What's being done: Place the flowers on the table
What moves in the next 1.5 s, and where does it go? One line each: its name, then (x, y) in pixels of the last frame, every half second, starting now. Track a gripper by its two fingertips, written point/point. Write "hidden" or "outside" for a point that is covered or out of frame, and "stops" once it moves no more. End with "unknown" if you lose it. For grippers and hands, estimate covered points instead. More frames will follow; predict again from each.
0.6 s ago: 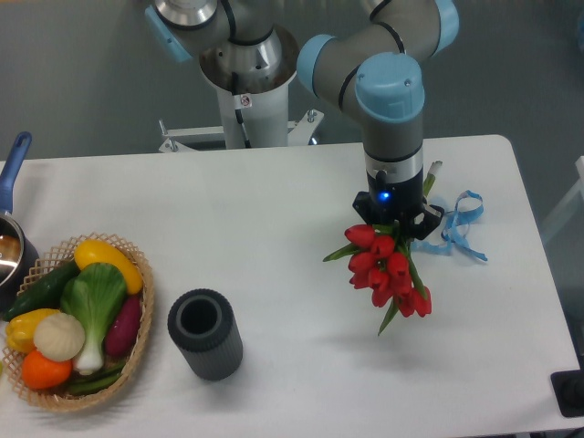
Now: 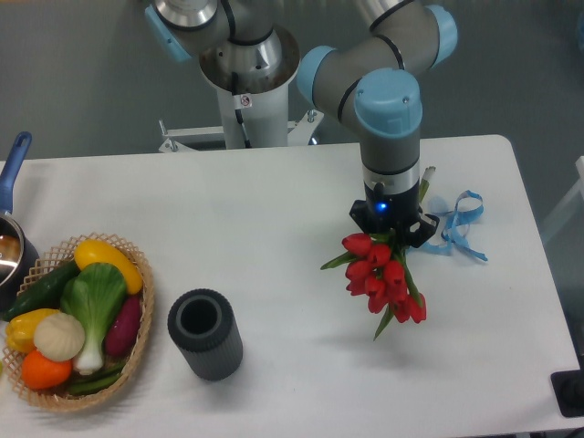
red tulip bouquet: (386, 265) (376, 279) (363, 287) (350, 295)
black robot gripper: (386, 244)/(402, 247) (377, 260)/(393, 265) (368, 261)/(402, 271) (359, 262)/(411, 277)

